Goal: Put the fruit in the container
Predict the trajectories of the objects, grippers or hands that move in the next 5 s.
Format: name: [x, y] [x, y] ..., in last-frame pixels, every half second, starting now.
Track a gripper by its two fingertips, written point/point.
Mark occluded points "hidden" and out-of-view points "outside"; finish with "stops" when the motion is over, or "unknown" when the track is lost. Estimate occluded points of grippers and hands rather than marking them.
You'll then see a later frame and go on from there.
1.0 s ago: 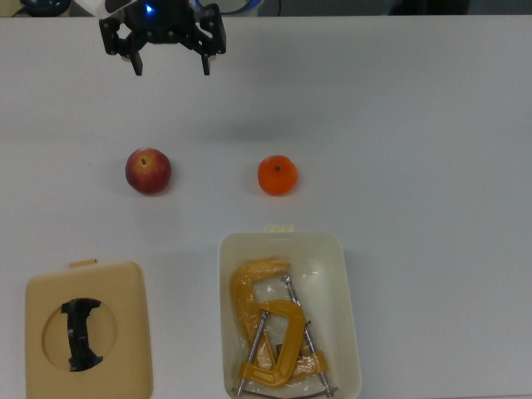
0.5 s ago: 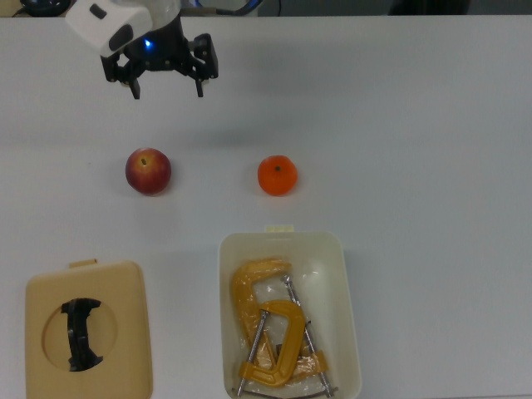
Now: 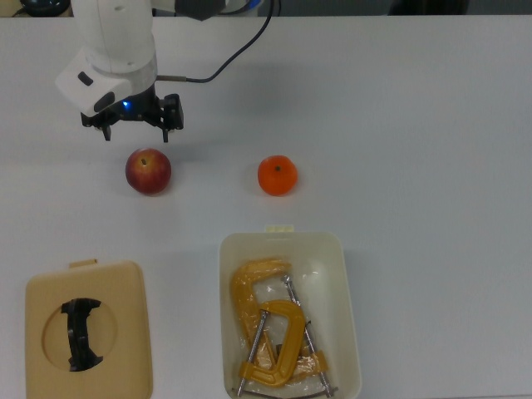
red apple: [149, 171] [149, 171] [157, 174] [163, 183] [205, 201] [243, 252] [251, 290] stops
gripper: [112, 137]/[165, 139] [118, 155]/[167, 157] [140, 175]/[186, 178] [132, 183]/[180, 191] [191, 202]/[243, 215] [221, 247]/[274, 264] [227, 244]/[287, 261] [252, 183]/[307, 190] [269, 174]/[317, 176] [265, 175]/[309, 176] [268, 179]/[305, 181]

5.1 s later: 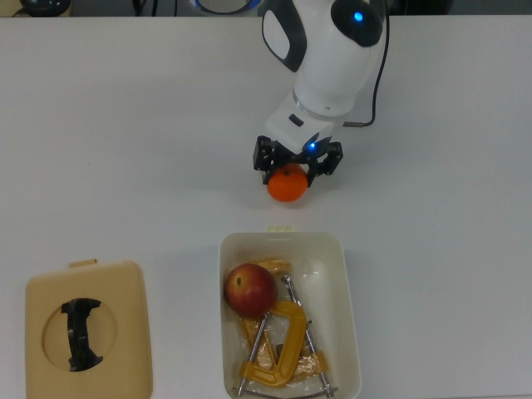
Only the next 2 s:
red apple: [251, 290] [251, 290] [251, 290] [251, 300] [251, 303]
orange mandarin: [288, 181] [271, 204] [258, 263] [305, 293] [315, 299]
gripper: [269, 182]/[307, 185] [249, 202]/[297, 210] [238, 257]/[285, 272] [229, 253]/[287, 273] [214, 177]/[271, 183]

